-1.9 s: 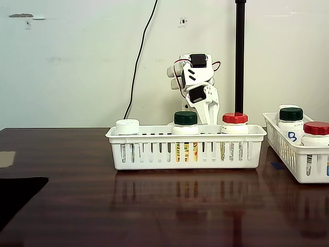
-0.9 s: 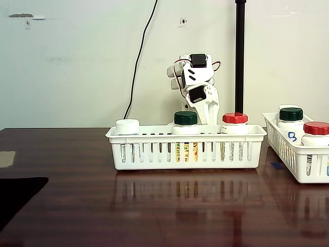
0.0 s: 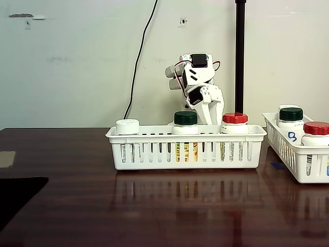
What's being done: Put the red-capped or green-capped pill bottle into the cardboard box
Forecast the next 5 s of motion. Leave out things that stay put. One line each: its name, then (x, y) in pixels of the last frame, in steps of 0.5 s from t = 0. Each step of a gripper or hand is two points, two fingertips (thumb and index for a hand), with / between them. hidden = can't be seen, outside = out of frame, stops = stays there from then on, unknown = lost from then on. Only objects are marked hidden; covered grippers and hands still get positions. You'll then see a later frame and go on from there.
cardboard box labeled JOHN: hidden (35, 165) (90, 169) (146, 173) (179, 175) stops
green-capped pill bottle with yellow label: (186, 138) (186, 138) (186, 138) (186, 138) (186, 138) (186, 138) (186, 138) (186, 138) (185, 138) (177, 137) (181, 106)
white robot gripper: (213, 132)/(218, 130) (203, 125)/(208, 125) (201, 115)/(206, 116) (198, 105)/(203, 106) (205, 82)/(215, 82) (230, 64)/(260, 63) (273, 84)/(306, 84) (286, 112)/(319, 112) (292, 122)/(326, 122) (299, 136)/(328, 129) (315, 136)/(328, 123)
human hand: outside (15, 147)/(32, 131) outside outside outside outside (6, 86)/(21, 81) (154, 105)/(178, 90) (176, 124)/(195, 113) (171, 127)/(189, 117) (172, 96)/(190, 85)

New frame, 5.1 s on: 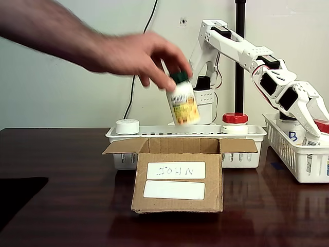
cardboard box labeled JOHN: (179, 175) (178, 175) (177, 175) (177, 175) (176, 175) (174, 175) (173, 175) (173, 175) (173, 175) (173, 175) (100, 151)
green-capped pill bottle with yellow label: (182, 99) (164, 119) (158, 155) (158, 155) (158, 155) (158, 155) (158, 155) (158, 155) (158, 155) (158, 155) (91, 133)
red-capped pill bottle with blue label: (316, 148) (312, 129) (284, 101) (240, 90) (220, 117) (199, 144) (193, 163) (193, 163) (193, 163) (193, 163) (125, 135)
white robot gripper: (319, 135)/(328, 121) (319, 115)/(328, 105) (286, 85)/(305, 82) (231, 73)/(261, 77) (207, 103)/(240, 105) (183, 132)/(218, 133) (183, 127)/(229, 131) (225, 57)/(233, 58) (219, 72)/(226, 73) (213, 104)/(220, 105) (209, 116)/(216, 117)
human hand: (173, 89)/(191, 77) (152, 104)/(179, 95) (96, 126)/(122, 122) (23, 107)/(41, 104) outside outside outside outside outside (121, 125)/(108, 182) (63, 121)/(56, 161)

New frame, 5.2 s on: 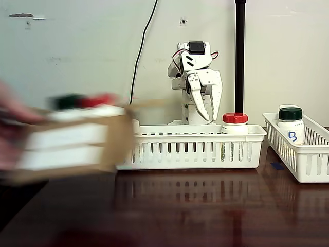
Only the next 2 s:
white robot gripper: (208, 120)/(214, 120) (211, 131)/(219, 131) stops

